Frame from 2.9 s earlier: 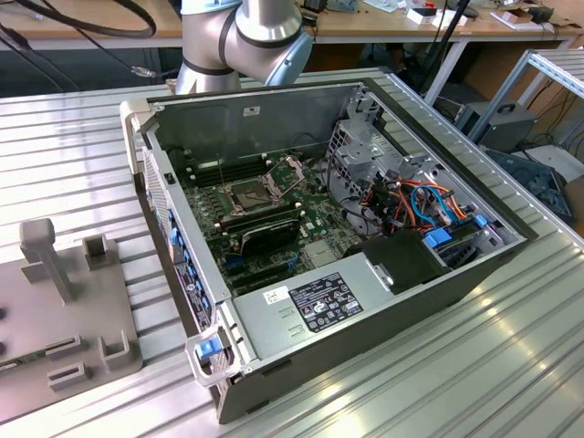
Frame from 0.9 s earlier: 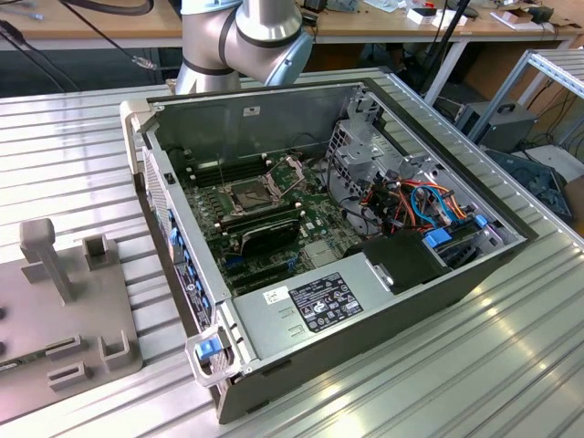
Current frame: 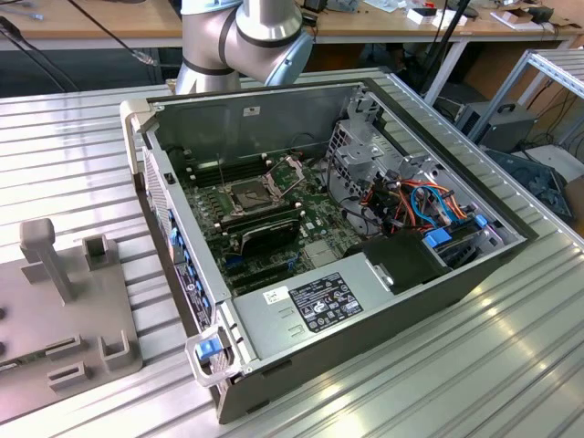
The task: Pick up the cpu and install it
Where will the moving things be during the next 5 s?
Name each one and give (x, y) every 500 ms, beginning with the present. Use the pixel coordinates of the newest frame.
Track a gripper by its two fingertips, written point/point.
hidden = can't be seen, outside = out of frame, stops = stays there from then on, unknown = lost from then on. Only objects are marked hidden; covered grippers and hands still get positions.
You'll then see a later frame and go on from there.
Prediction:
square silver CPU chip: hidden hidden hidden hidden hidden hidden hidden hidden (2, 214) (15, 211) (33, 207)
gripper: outside outside outside outside outside outside outside (8, 214)/outside (24, 211)/outside (44, 207)/outside (64, 203)/(8, 212)

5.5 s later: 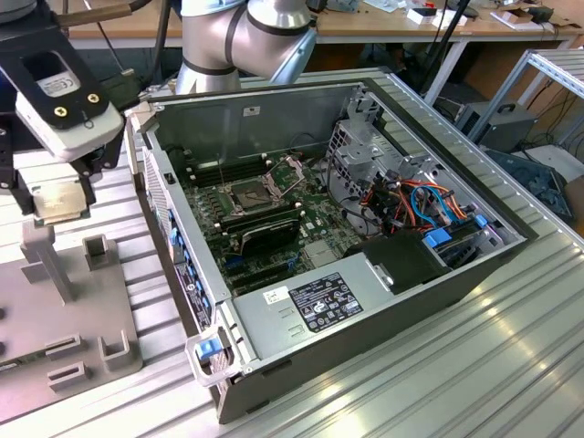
square silver CPU chip: (60, 202) (80, 198) (95, 196) (102, 194) (109, 193) (116, 192) (132, 189) (146, 186) (161, 183) (179, 179) (199, 175)
gripper: (90, 197)/(37, 207) (109, 193)/(58, 202) (121, 191)/(71, 200) (122, 191)/(73, 199) (127, 190)/(78, 198) (140, 187)/(92, 195) (156, 184)/(110, 192) (168, 181)/(123, 189) (183, 178)/(140, 186) (200, 175)/(158, 182) (218, 172)/(178, 178)

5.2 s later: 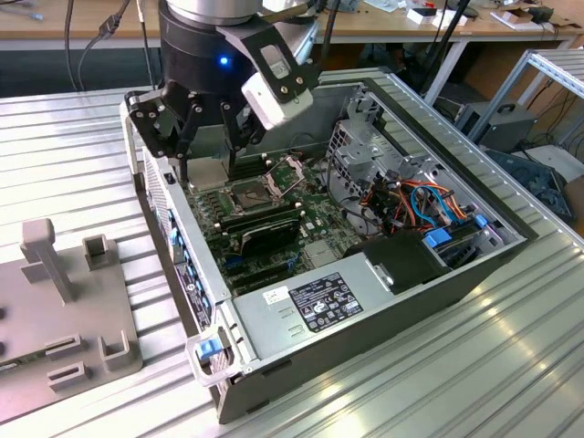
square silver CPU chip: (207, 173) (222, 170) (237, 168) (246, 166) (255, 164) (263, 163) (270, 162) (278, 160) (284, 159) stops
gripper: (224, 170)/(184, 177) (240, 167)/(202, 174) (254, 164)/(218, 171) (264, 162)/(228, 168) (275, 160)/(240, 166) (275, 160)/(241, 166) (278, 159)/(244, 165) (287, 158)/(254, 163) (297, 156)/(264, 161) (302, 155)/(270, 160) (305, 154)/(272, 160)

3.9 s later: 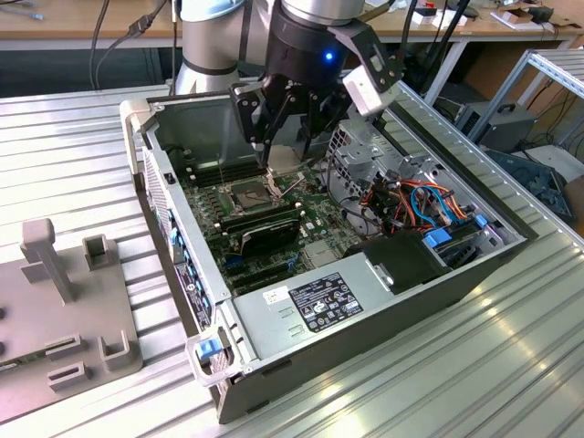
square silver CPU chip: (284, 159) (286, 158) (288, 158) (291, 158) (293, 157) (292, 156) (289, 155) (286, 153) (283, 152) (279, 150) (275, 148)
gripper: (295, 156)/(262, 162) (301, 155)/(269, 161) (304, 155)/(272, 160) (305, 154)/(273, 160) (305, 154)/(273, 160) (306, 154)/(274, 160) (306, 154)/(274, 160) (303, 154)/(271, 159) (296, 151)/(265, 156) (292, 148)/(261, 152) (286, 142)/(256, 146)

